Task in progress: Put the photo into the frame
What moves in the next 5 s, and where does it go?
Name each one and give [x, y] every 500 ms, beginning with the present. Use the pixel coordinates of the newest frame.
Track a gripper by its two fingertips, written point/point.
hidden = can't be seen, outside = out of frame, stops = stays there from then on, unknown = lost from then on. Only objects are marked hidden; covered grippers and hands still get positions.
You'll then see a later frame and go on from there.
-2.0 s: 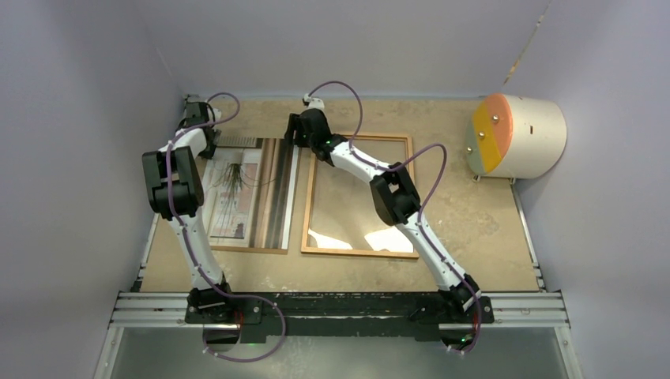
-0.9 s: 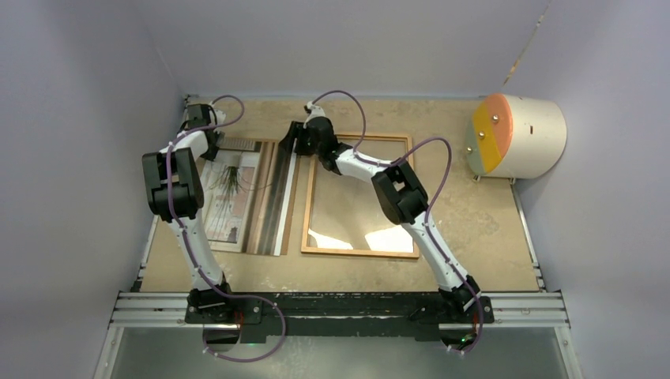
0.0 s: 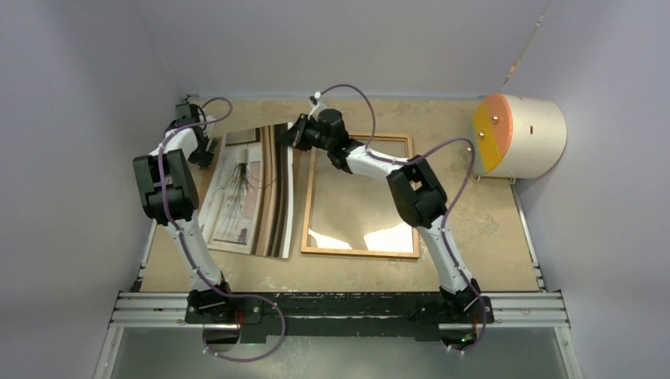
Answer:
printed photo: [247, 191] [336, 118] [432, 141] [415, 161] [391, 192] [377, 199] [373, 201] [369, 200] [364, 198] stops
robot's left gripper: [176, 158]/[200, 167] [168, 161]/[197, 169] [170, 163]/[199, 171] [172, 166]/[201, 175] [174, 169]/[203, 178] stops
robot's right gripper: [278, 139]/[278, 139] [376, 66]/[376, 66] [453, 70]/[453, 70] [375, 105]/[375, 105] [336, 152]/[336, 152] [337, 146]/[337, 146] [354, 146]/[354, 146] [359, 140]/[359, 140] [359, 138]/[359, 138] [358, 133]/[358, 133] [356, 133]/[356, 133]

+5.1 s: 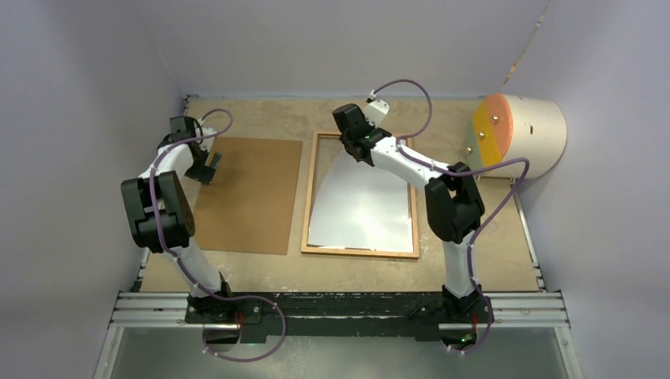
brown backing board: [247, 195] [247, 195] [247, 195] [247, 195] [247, 195] [247, 195] [247, 195] [247, 194] [247, 192] [246, 188] [240, 182]
robot's left gripper: [175, 172]/[203, 182] [175, 172]/[203, 182] [175, 171]/[203, 182] [174, 171]/[204, 182] [171, 170]/[200, 180] [152, 177]/[182, 185] [162, 183]/[190, 191] [172, 181]/[199, 189] [177, 182]/[203, 191] [186, 179]/[210, 190] [195, 175]/[218, 187]
robot's right gripper: [354, 135]/[354, 135] [354, 142]/[354, 142] [339, 138]/[356, 145] [332, 135]/[358, 146] [313, 139]/[339, 146] [256, 188]/[284, 187] [271, 191]/[298, 192] [279, 188]/[306, 191] [272, 179]/[294, 189] [275, 158]/[289, 173] [260, 157]/[267, 172]

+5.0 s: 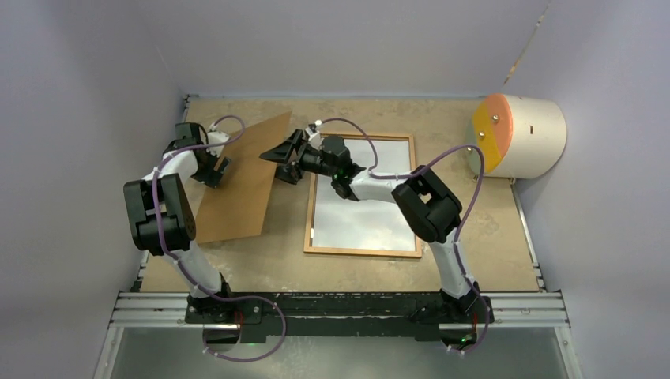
brown backing board: [240, 182] [247, 183] [259, 158] [270, 122] [259, 127] [253, 132] [257, 144] [274, 156] [268, 158] [265, 156] [260, 153]
robot's left gripper: [195, 175]/[218, 187] [202, 173]/[226, 185] [220, 131]/[240, 158] [235, 143]/[244, 182] [239, 154]/[243, 173] [236, 148]/[237, 150] [241, 148]/[241, 150] [246, 159]/[246, 161] stops
robot's right gripper: [260, 157]/[267, 172] [271, 178]/[272, 178] [284, 152]/[284, 152] [305, 119]/[305, 119] [292, 126]/[292, 126] [285, 123]/[288, 142] [315, 137]/[333, 124] [322, 169]/[326, 137] [307, 176]/[307, 145] [306, 157]/[307, 148] [304, 157]/[305, 148]

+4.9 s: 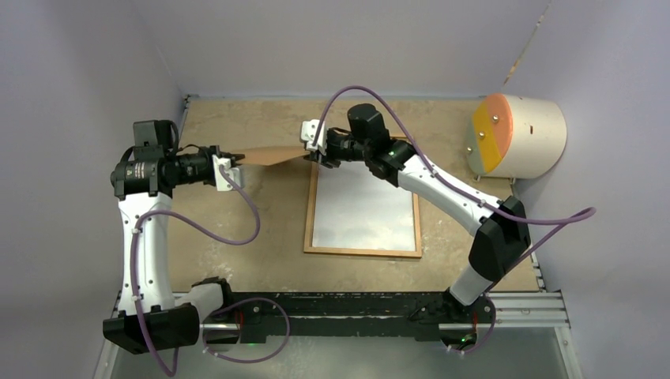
brown backing board: [263, 155] [251, 147] [269, 137] [293, 147] [332, 159] [369, 168] [377, 175] [367, 182] stops
robot's left gripper: [246, 156]/[246, 158] [240, 127]/[247, 160] [197, 69]/[231, 99] [167, 54]/[212, 76] [182, 88]/[218, 106] [220, 139]/[245, 157] [225, 145]/[249, 164] [228, 148]/[251, 168] [230, 153]/[251, 172] stops
robot's right gripper: [304, 157]/[305, 147] [301, 151]/[301, 151] [297, 143]/[297, 143] [320, 121]/[320, 121] [351, 137]/[351, 137] [416, 142]/[416, 142] [414, 155]/[414, 155] [397, 160]/[397, 160] stops

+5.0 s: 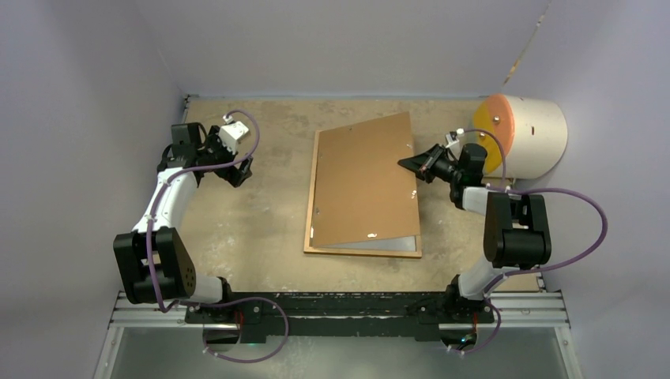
brown backing board: [365, 183] [365, 186] [365, 186] [365, 186] [363, 185] [357, 186] [352, 189] stops
robot's left gripper: [230, 153]/[251, 173] [230, 154]/[251, 173] [230, 154]/[251, 174] [230, 155]/[251, 175] [230, 157]/[251, 176] [231, 159]/[252, 179] [231, 161]/[252, 181] [233, 161]/[253, 181] [233, 161]/[255, 180] [270, 170]/[285, 183] [289, 192]/[298, 197]
robot's right gripper: [400, 161]/[400, 161] [399, 164]/[399, 164] [399, 166]/[399, 166] [399, 165]/[399, 165] [398, 165]/[398, 165] [390, 167]/[390, 168] [375, 165]/[390, 178] [376, 169]/[398, 179] [384, 151]/[410, 159] [340, 170]/[358, 174] [307, 202]/[321, 204]

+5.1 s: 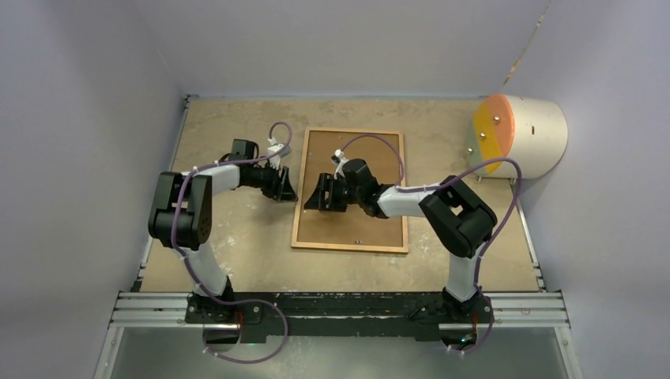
robot's left gripper: [291, 194]/[298, 198] [295, 198]/[298, 199] [296, 198]/[298, 200] [296, 198]/[298, 200] [295, 195]/[299, 197] [300, 173]/[305, 175] [301, 174]/[304, 175] [301, 174]/[304, 175] [301, 174]/[304, 175] [298, 175]/[301, 176] [289, 192]/[292, 196]
robot's right gripper: [305, 206]/[318, 207] [299, 206]/[310, 207] [297, 208]/[306, 208] [295, 207]/[302, 208] [302, 191]/[312, 193] [315, 154]/[324, 157] [311, 152]/[318, 155] [307, 151]/[314, 154] [303, 152]/[309, 155] [310, 143]/[321, 147] [390, 125]/[408, 138]

